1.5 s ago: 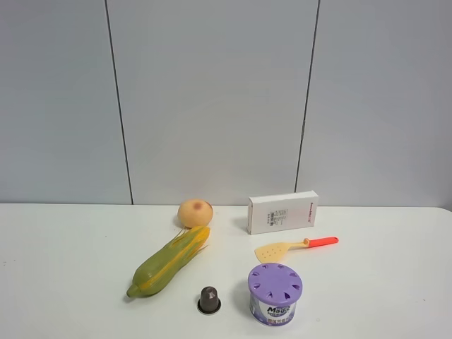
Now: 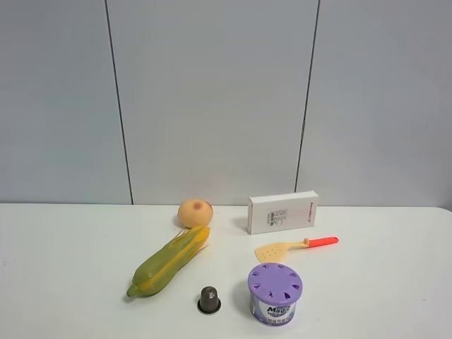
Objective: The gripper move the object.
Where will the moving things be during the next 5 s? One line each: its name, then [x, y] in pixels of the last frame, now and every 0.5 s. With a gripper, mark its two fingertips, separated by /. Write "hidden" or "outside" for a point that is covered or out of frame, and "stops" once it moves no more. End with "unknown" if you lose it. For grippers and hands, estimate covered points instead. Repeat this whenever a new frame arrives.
black two-finger gripper: outside outside [19, 143]/[82, 148] [39, 161]/[101, 165] [76, 184]/[134, 191] [114, 202]/[168, 214] [139, 217]/[190, 231] [143, 225]/[192, 240] [147, 233]/[195, 250] [148, 244]/[194, 261] [145, 256]/[191, 275]

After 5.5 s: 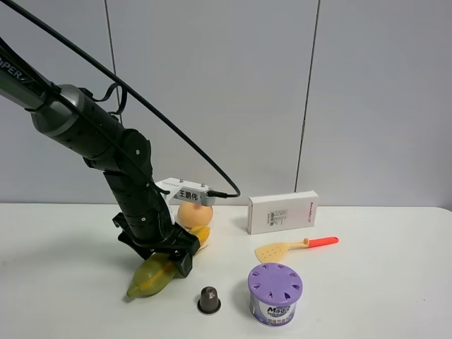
corn cob with green husk: [167, 263] [157, 264] [147, 251] [144, 210] [189, 205] [260, 208] [306, 210] [331, 217] [338, 222] [338, 196] [358, 226]
black two-finger gripper: [148, 257]/[187, 274] [145, 260]/[174, 275] [135, 246]/[165, 263] [132, 210]/[164, 227] [171, 213]/[199, 235] [237, 221]/[261, 244] [284, 222]/[305, 242] [310, 228]/[330, 245] [320, 229]/[345, 246] [318, 199]/[360, 203] [339, 233]/[385, 228]

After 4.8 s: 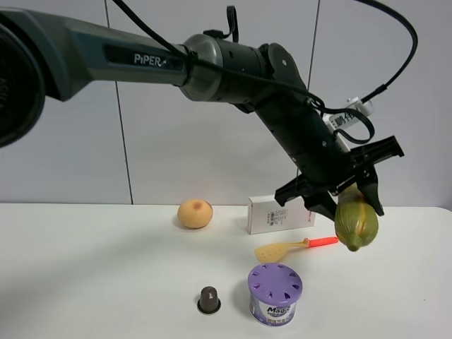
corn cob with green husk: [355, 213] [358, 242] [348, 260] [339, 268] [334, 279] [331, 290] [331, 291] [332, 293] [334, 295] [339, 298] [336, 295]
black two-finger gripper: [337, 220]/[381, 215] [339, 246]/[384, 244] [330, 260]/[371, 264] [322, 265]/[361, 275] [317, 276]/[355, 287] [314, 287]/[352, 299] [315, 287]/[351, 300] [316, 288]/[353, 301] [317, 289]/[357, 301] [312, 285]/[371, 296] [318, 254]/[380, 263]

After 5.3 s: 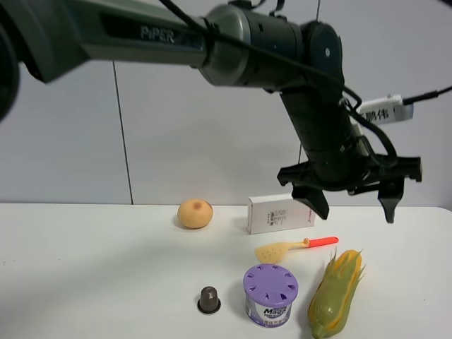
black two-finger gripper: [325, 218]/[390, 222] [290, 138]/[351, 142] [192, 128]/[236, 137] [102, 84]/[145, 90] [52, 88]/[99, 97] outside outside outside outside outside outside

